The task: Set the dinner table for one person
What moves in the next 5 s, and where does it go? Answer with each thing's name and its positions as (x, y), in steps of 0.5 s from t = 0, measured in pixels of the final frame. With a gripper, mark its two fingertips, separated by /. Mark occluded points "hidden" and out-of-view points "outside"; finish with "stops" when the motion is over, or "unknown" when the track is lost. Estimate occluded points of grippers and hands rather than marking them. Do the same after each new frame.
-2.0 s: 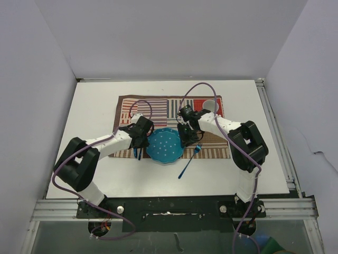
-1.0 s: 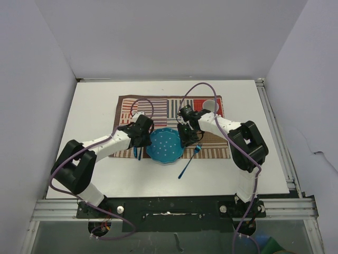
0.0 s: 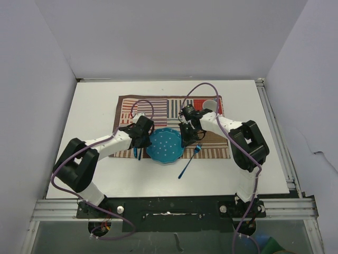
blue polka-dot plate: (165, 146) (166, 141) (167, 138) (167, 135) stops
robot's left gripper: (146, 144)/(147, 144) (146, 143)/(148, 142) (147, 138)/(148, 138) (147, 136)/(148, 135) (146, 135)/(149, 135) (145, 136)/(148, 135) (144, 133)/(147, 132) stops
robot's right gripper: (183, 146)/(185, 146) (184, 141)/(186, 141) (185, 137)/(187, 136) (184, 134)/(186, 134) (184, 133)/(186, 132) (186, 131)/(191, 130) (188, 113)/(204, 111) (195, 116)/(213, 115) (199, 116)/(217, 115) (202, 114)/(219, 114) (201, 113)/(218, 112)

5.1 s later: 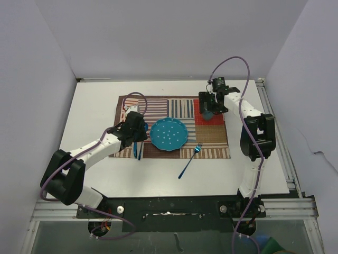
blue mug: (210, 109) (210, 109) (210, 109) (209, 107) (208, 104) (207, 100) (206, 103) stops
robot's right gripper: (201, 113)/(218, 112) (202, 113)/(217, 112) (202, 113)/(217, 112) (201, 109)/(216, 108) (200, 108)/(215, 107) (199, 103)/(214, 101) (199, 106)/(213, 104) (199, 107)/(213, 105) (198, 108)/(214, 106) (199, 107)/(217, 104) (194, 111)/(213, 107)

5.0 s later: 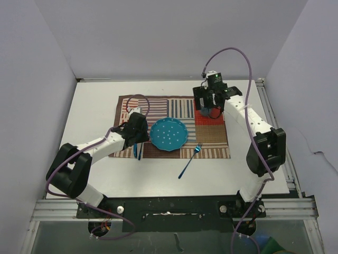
blue polka-dot plate: (168, 134) (168, 134) (168, 134) (168, 133) (168, 132) (169, 129) (170, 127) (171, 125) stops
robot's left gripper: (144, 137)/(148, 137) (145, 137)/(149, 136) (146, 135)/(150, 135) (148, 134)/(151, 134) (150, 134)/(151, 133) (151, 131)/(152, 131) (152, 129)/(153, 128) (152, 128)/(154, 127) (154, 126)/(155, 126) (150, 123)/(153, 122) (127, 125)/(129, 124)
robot's right gripper: (197, 107)/(216, 104) (186, 129)/(203, 125) (181, 136)/(194, 132) (184, 136)/(186, 136) (185, 134)/(186, 134) (185, 132)/(187, 132) (186, 130)/(188, 129) (187, 126)/(189, 126) (188, 126)/(190, 125) (182, 126)/(197, 123) (198, 134)/(199, 134)

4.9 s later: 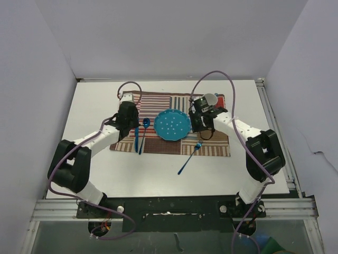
robot's left gripper: (134, 121)/(136, 120) (121, 125)/(122, 125) (121, 126)/(123, 126) (121, 130)/(123, 130) (120, 135)/(121, 134) (123, 133)/(125, 133) (126, 131)/(127, 131) (124, 142)/(125, 142) (126, 144)/(127, 143) (132, 136)/(134, 136) (120, 136)/(122, 135)
robot's right gripper: (194, 130)/(197, 130) (203, 138)/(204, 137) (208, 136)/(209, 136) (211, 128)/(212, 128) (211, 128)/(212, 128) (218, 133)/(219, 133) (216, 135)/(217, 135) (215, 132)/(216, 132) (214, 127)/(215, 128) (193, 121)/(203, 120) (154, 132)/(164, 128)

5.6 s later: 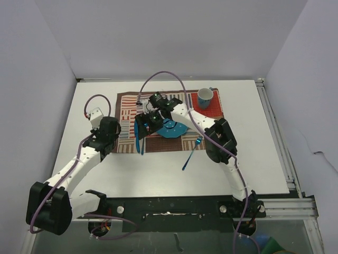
blue knife: (137, 135) (137, 135) (137, 135) (137, 135) (139, 134) (146, 137) (147, 138) (153, 140) stops
blue spoon: (144, 135) (144, 135) (144, 135) (144, 135) (144, 135) (148, 137) (151, 138) (156, 141) stops
robot's left gripper: (107, 135)/(109, 134) (106, 138)/(108, 137) (114, 137)/(117, 135) (129, 142)/(133, 140) (137, 134)/(140, 133) (146, 137)/(150, 135) (145, 139)/(149, 138) (153, 143)/(157, 142) (154, 141)/(156, 141) (148, 140)/(150, 140) (152, 145)/(163, 142)
robot's right gripper: (139, 139)/(148, 134) (134, 150)/(143, 145) (138, 151)/(149, 144) (169, 116)/(185, 111) (182, 115)/(199, 111) (183, 116)/(200, 112) (182, 118)/(198, 114) (182, 122)/(197, 118) (184, 124)/(200, 120) stops

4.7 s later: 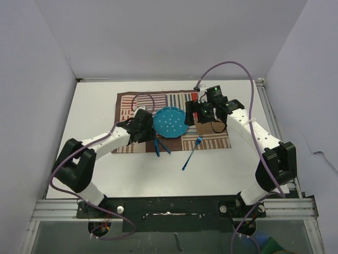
robot's left gripper: (148, 139)/(155, 137) (155, 146)/(165, 143) (159, 136)/(170, 133) (151, 144)/(163, 142) (149, 145)/(160, 144) (151, 144)/(162, 144) (153, 140)/(164, 140) (156, 140)/(168, 140) (157, 141)/(168, 141) (152, 139)/(164, 140) (154, 141)/(166, 142)
robot's right gripper: (185, 123)/(201, 119) (185, 126)/(200, 122) (186, 126)/(200, 123) (185, 128)/(199, 124) (184, 127)/(198, 124) (184, 127)/(198, 124) (184, 128)/(197, 125) (183, 130)/(197, 127) stops

